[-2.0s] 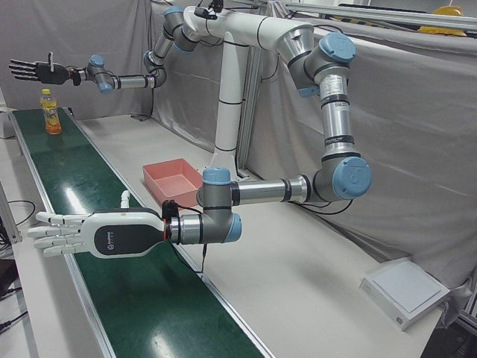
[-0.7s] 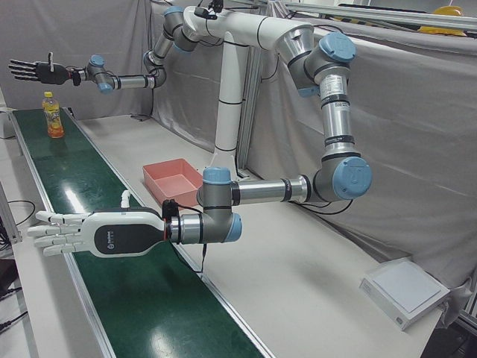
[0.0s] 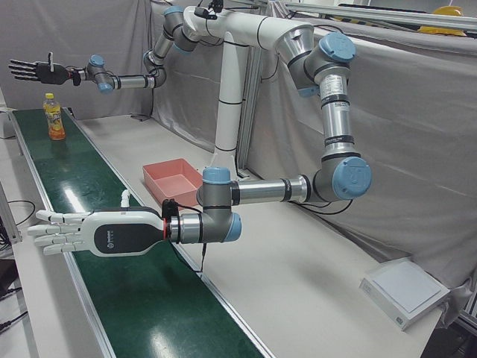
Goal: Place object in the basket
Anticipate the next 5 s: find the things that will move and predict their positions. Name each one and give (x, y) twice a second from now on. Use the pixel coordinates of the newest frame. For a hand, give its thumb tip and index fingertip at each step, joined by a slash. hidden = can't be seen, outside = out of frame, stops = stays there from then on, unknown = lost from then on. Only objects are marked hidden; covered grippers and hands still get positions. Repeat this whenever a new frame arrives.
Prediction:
orange drink bottle with yellow cap: (54, 119) (55, 120) (56, 121) (57, 122) (57, 124) (59, 125) (60, 127) (61, 128) (62, 130) stops
right robot hand: (127, 191)/(37, 214) (127, 188)/(36, 210) (127, 186)/(36, 206) (127, 185)/(36, 205) (128, 185)/(37, 206) (130, 183)/(39, 203) (131, 182)/(41, 200) stops

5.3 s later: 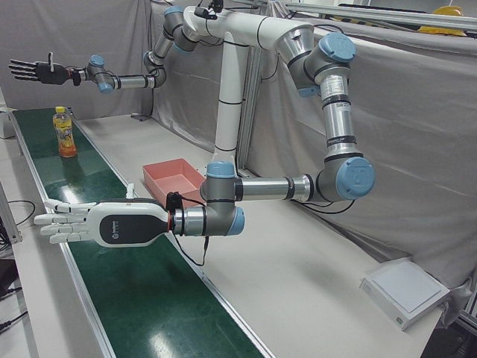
orange drink bottle with yellow cap: (64, 133) (65, 135) (66, 137) (68, 138) (69, 140) (70, 142) (71, 143) (72, 145) (74, 147) (75, 149) (76, 151)

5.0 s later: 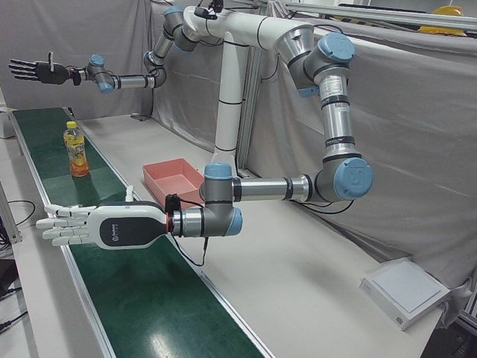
orange drink bottle with yellow cap: (76, 151) (77, 153) (79, 155) (80, 157) (81, 159) (83, 162) (84, 164) (86, 166) (87, 169) (89, 171) (91, 173)
right robot hand: (131, 186)/(45, 208) (129, 185)/(44, 204) (127, 184)/(44, 201) (125, 182)/(45, 198) (125, 180)/(48, 198) (125, 177)/(51, 194) (125, 174)/(53, 188) (125, 171)/(54, 181) (123, 170)/(55, 178) (121, 169)/(54, 176) (120, 169)/(53, 175)

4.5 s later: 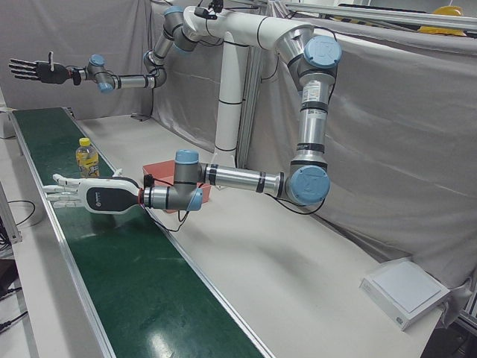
orange drink bottle with yellow cap: (89, 171) (90, 173) (92, 176) (94, 178) (96, 180) (98, 182) (102, 177) (112, 167) (124, 153) (140, 150) (157, 150)
right robot hand: (121, 169)/(54, 176) (120, 169)/(53, 175) (119, 168)/(52, 174) (119, 167)/(58, 171) (119, 166)/(66, 169) (119, 166)/(73, 166) (118, 163)/(85, 161) (126, 153)/(98, 151) (137, 141)/(111, 138) (152, 139)/(128, 136) (167, 139)/(146, 137)

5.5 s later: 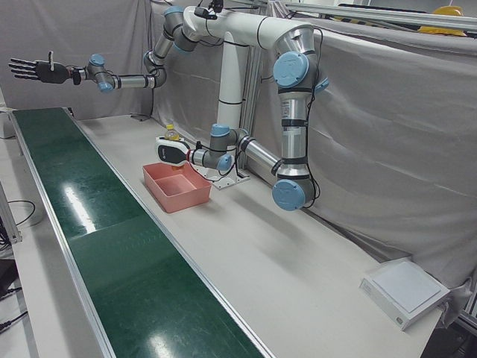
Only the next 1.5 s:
orange drink bottle with yellow cap: (174, 149) (177, 152) (179, 159) (182, 172)
right robot hand: (183, 139)/(165, 138) (191, 141)/(159, 143) (195, 141)/(153, 145) (195, 141)/(147, 142)

